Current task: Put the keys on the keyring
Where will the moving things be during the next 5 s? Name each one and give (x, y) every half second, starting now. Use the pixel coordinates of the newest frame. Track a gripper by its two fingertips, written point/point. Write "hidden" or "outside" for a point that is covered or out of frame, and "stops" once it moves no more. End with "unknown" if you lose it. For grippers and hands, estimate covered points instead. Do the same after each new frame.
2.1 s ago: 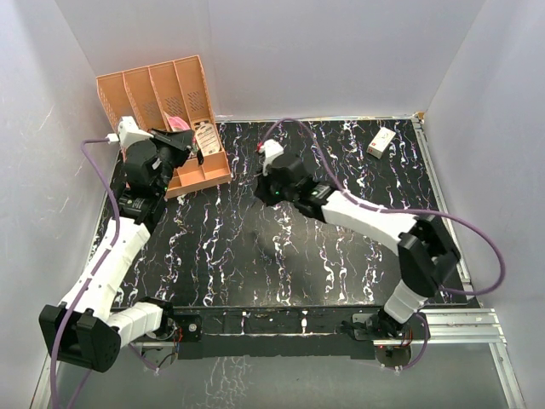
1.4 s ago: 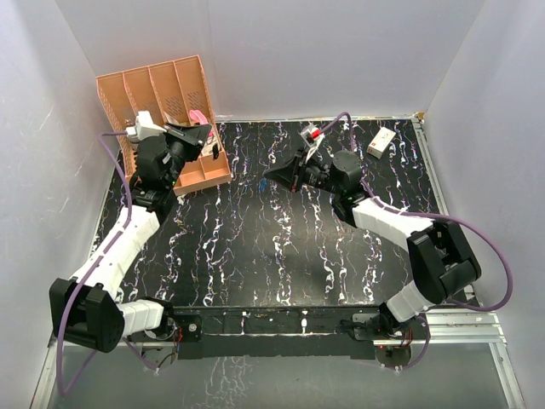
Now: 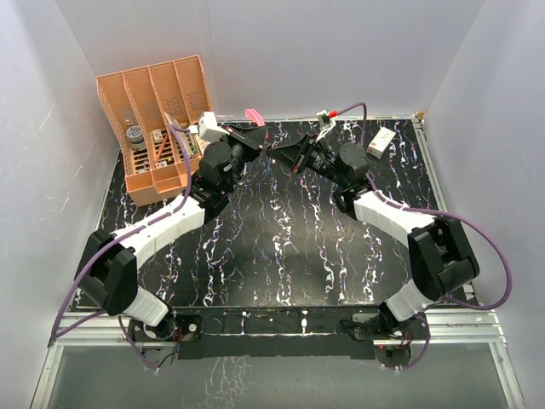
black-headed key: (265, 155) (271, 155) (274, 155) stops

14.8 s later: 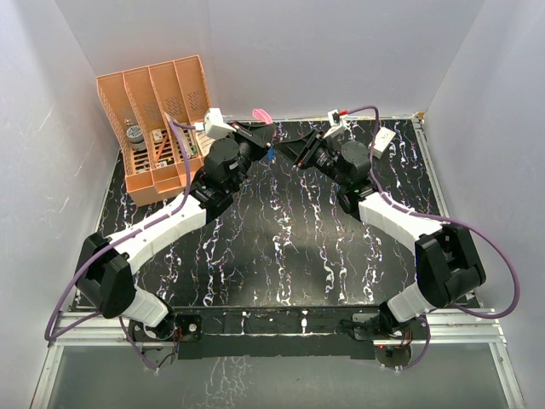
keyring with pink strap: (267, 122) (268, 102) (268, 106) (278, 119) (279, 123) (280, 124) stops
blue-headed key: (271, 153) (269, 136) (259, 132) (272, 155) (270, 157) (271, 158) (270, 157) (269, 156) (271, 157) stops
robot's left gripper: (272, 125)/(273, 124) (277, 106)/(277, 105) (273, 111)/(273, 111) (280, 125)/(281, 124) (281, 129)/(282, 128) (281, 130)/(282, 130) stops
robot's right gripper: (275, 144)/(278, 144) (290, 135)/(301, 131) (294, 148)/(307, 143) (291, 152)/(302, 148) (286, 149)/(293, 146) (283, 143)/(289, 141) (278, 143)/(284, 141) stops

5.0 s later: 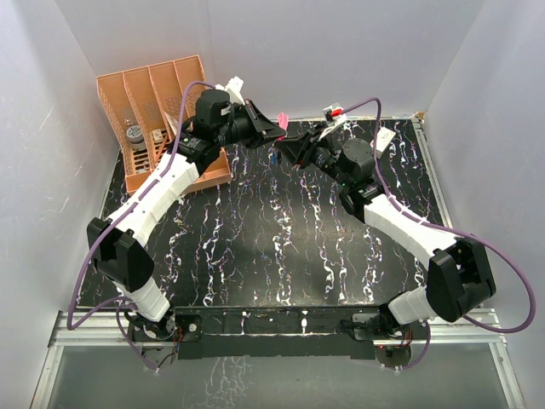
keyring with pink strap: (282, 128) (284, 126) (286, 126) (287, 128) (288, 131) (289, 132) stops
robot's right gripper: (276, 141)/(281, 139) (279, 144)/(283, 142) (285, 142)/(290, 139) (291, 149)/(294, 145) (288, 149)/(291, 146) stops

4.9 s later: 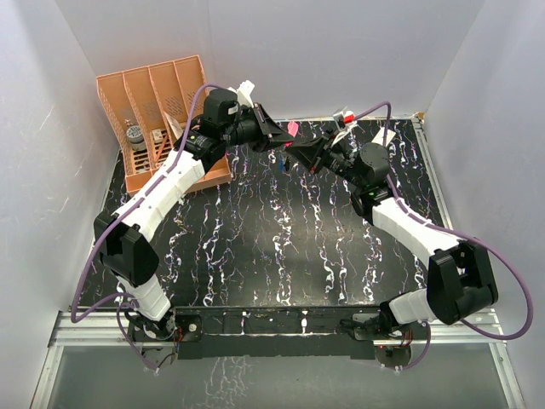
keyring with pink strap: (291, 135) (288, 142) stops
robot's left gripper: (293, 140)/(293, 139) (291, 138)/(294, 136) (283, 133)/(288, 128) (272, 126)/(274, 124) (280, 133)/(283, 132) (282, 136)/(284, 135) (283, 137)/(285, 136) (285, 139)/(287, 138) (287, 138)/(288, 137) stops
robot's right gripper: (287, 146)/(288, 145) (289, 146)/(290, 145) (291, 145)/(292, 145) (298, 140)/(299, 139) (293, 142)/(294, 142) stops

